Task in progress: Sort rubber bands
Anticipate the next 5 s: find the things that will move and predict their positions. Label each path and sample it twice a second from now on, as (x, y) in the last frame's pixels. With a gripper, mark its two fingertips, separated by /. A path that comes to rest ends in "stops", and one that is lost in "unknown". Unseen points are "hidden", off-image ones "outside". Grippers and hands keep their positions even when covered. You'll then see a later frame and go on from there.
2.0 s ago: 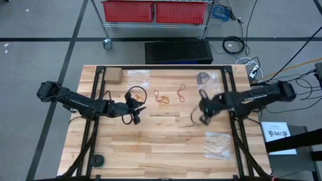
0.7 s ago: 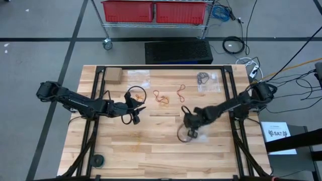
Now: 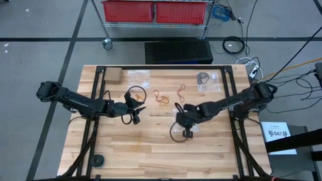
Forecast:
clear plastic zip bag: (185, 121) (185, 120) (185, 120) (185, 120) (185, 120) (183, 120) (177, 121) (170, 122) (168, 122) stops
robot's left gripper: (144, 103)/(145, 107) (144, 103)/(145, 107) (144, 103)/(145, 107) (144, 103)/(145, 107) (144, 103)/(145, 107) (144, 103)/(145, 107) (148, 106)/(148, 110) (150, 116)/(150, 121) (155, 118)/(154, 124) (155, 121)/(155, 123) (156, 121)/(156, 121)
robot's right gripper: (181, 124)/(181, 124) (185, 132)/(185, 132) (188, 139)/(188, 138) (180, 133)/(181, 129) (179, 133)/(179, 129) (179, 131)/(179, 129) (173, 130)/(173, 130) (166, 121)/(166, 121) (162, 120)/(162, 120) stops

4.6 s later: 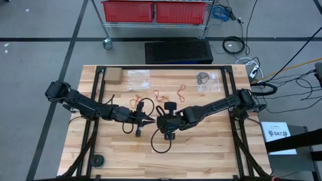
robot's right gripper: (162, 120)/(162, 120) (162, 123)/(162, 123) (159, 121)/(160, 116) (158, 120)/(158, 119) (163, 119)/(163, 119) (172, 122)/(172, 122) (177, 123)/(177, 122) (179, 123)/(179, 122) (180, 125)/(180, 120) (168, 118)/(168, 118) (164, 117)/(164, 117)

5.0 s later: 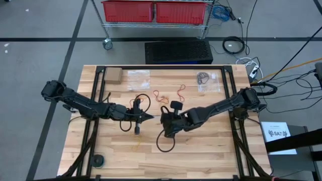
robot's right gripper: (164, 117)/(164, 117) (159, 119)/(159, 119) (160, 116)/(160, 116) (159, 122)/(159, 122) (156, 119)/(157, 115) (153, 119)/(153, 118) (151, 117)/(151, 117) (150, 120)/(153, 113) (154, 124)/(156, 115) (160, 121)/(162, 112) (163, 121)/(165, 112)

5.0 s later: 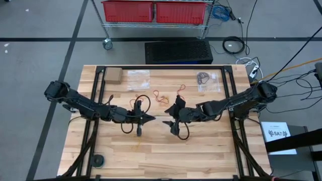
red rubber band: (181, 93) (181, 93) (181, 93) (181, 93) hidden hidden (175, 103) (165, 111) (159, 117) hidden hidden
robot's right gripper: (163, 121)/(165, 112) (174, 108)/(178, 100) (181, 97)/(185, 91) (179, 96)/(183, 90) (178, 98)/(179, 96) (180, 101)/(180, 101) (178, 101)/(178, 101) (167, 110)/(167, 110) (160, 118)/(160, 118) (160, 119)/(160, 119) (160, 120)/(161, 115)

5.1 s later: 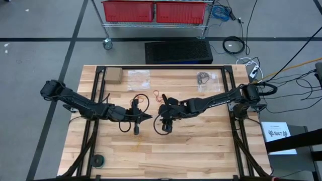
clear plastic zip bag: (163, 122) (163, 122) (163, 122) (163, 122) (163, 122) (161, 120) (159, 118) (156, 116) (153, 113) (149, 110) (148, 109)
red rubber band: hidden hidden (167, 118) (163, 119) (161, 120) (158, 119) (155, 117) (152, 116) (149, 114) (146, 112) (144, 111)
robot's left gripper: (152, 117)/(152, 117) (152, 117)/(152, 117) (152, 117)/(152, 117) (152, 117)/(152, 117) (152, 117)/(152, 117) (152, 117)/(152, 117) (152, 115)/(152, 115) (147, 109)/(147, 109) (139, 106)/(139, 106) stops
robot's right gripper: (160, 120)/(161, 114) (164, 116)/(164, 115) (166, 117)/(166, 117) (165, 118)/(165, 118) (160, 118)/(160, 118) (155, 118)/(155, 118) (155, 120)/(155, 115) (170, 104)/(171, 98) (171, 98)/(174, 94) (167, 97)/(170, 94) (167, 97)/(167, 96)

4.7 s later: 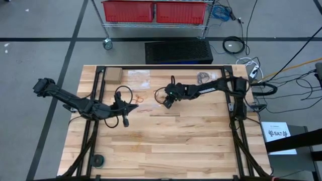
red rubber band: (160, 98) (161, 96) (165, 97) (171, 98) (171, 99) hidden hidden hidden hidden hidden (163, 95)
yellow rubber band: (164, 101) (164, 100) (156, 98) (144, 97) stops
robot's right gripper: (166, 97)/(168, 95) (167, 96)/(167, 95) (173, 92)/(173, 91) (182, 96)/(182, 95) (171, 100)/(173, 95) (170, 101)/(173, 96) (172, 100)/(172, 99) (167, 95)/(167, 95) (167, 87)/(167, 87) (169, 82)/(169, 82) (164, 88)/(164, 88)

